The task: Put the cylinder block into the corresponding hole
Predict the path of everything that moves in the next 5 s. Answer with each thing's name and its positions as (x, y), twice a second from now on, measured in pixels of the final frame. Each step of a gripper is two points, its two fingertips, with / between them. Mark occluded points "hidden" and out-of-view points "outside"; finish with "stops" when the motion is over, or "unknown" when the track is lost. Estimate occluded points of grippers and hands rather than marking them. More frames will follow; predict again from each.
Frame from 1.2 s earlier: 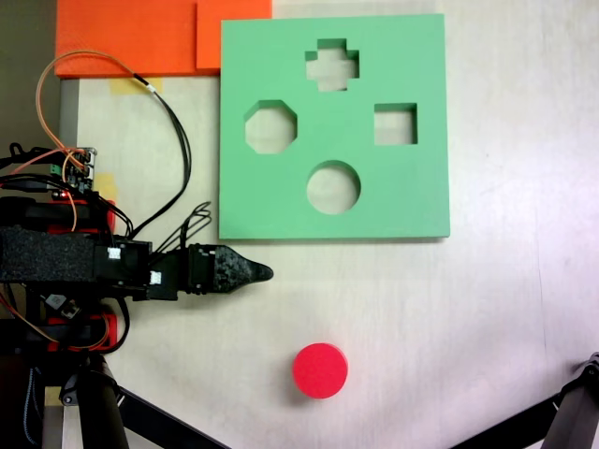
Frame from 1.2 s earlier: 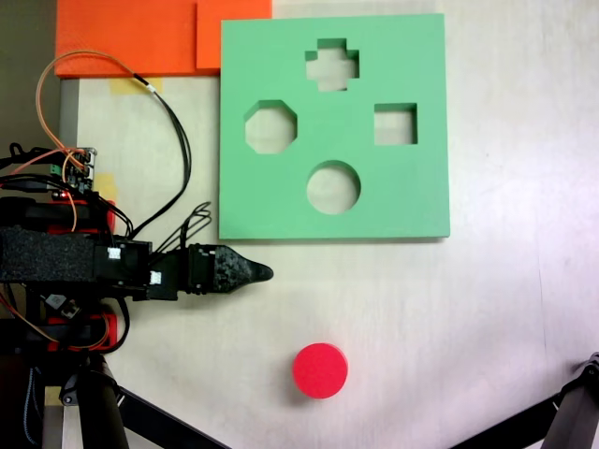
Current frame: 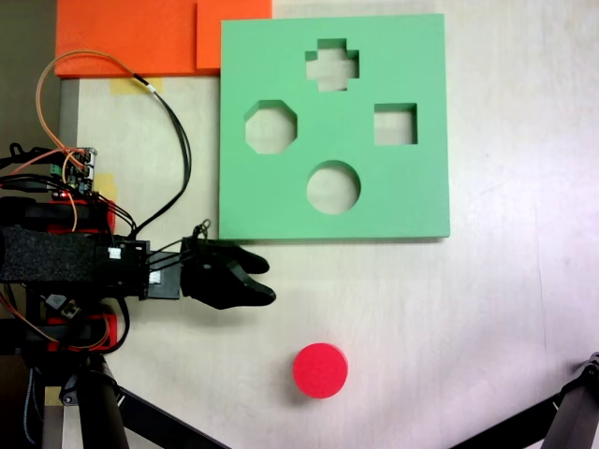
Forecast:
red cylinder block: (320, 370) (320, 370) (320, 370) (320, 370) (322, 370) (335, 366) (342, 363) (343, 363) (352, 358) (340, 349) (333, 300)
gripper: (283, 281)/(259, 268) (276, 299)/(270, 261) (283, 348)/(279, 287) (327, 379)/(322, 314) (342, 380)/(335, 317) (350, 378)/(343, 318) (346, 378)/(343, 323) (357, 392)/(357, 336) (374, 378)/(373, 340) (358, 371)/(359, 333) (335, 279)/(332, 243)

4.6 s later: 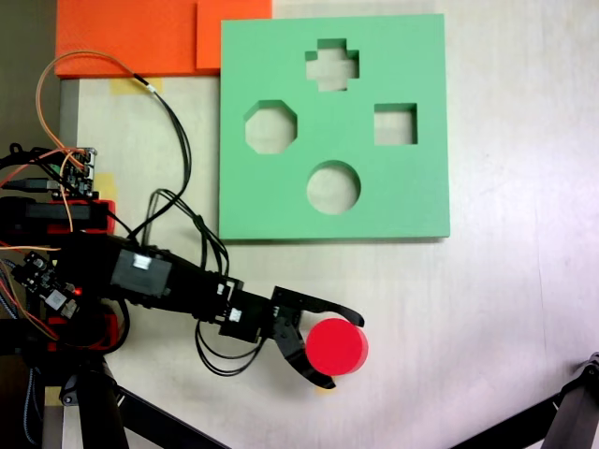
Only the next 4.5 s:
red cylinder block: (337, 347) (333, 288) (328, 229) (327, 181) (336, 177) (343, 181) (338, 180) (334, 184) stops
gripper: (352, 368)/(357, 329) (336, 251)/(328, 218) (341, 205)/(319, 182) (355, 183)/(328, 164) (363, 183)/(334, 165) (372, 190)/(343, 172) (366, 196)/(330, 173) (315, 209)/(282, 177) (302, 273)/(288, 255) (285, 254)/(264, 263)

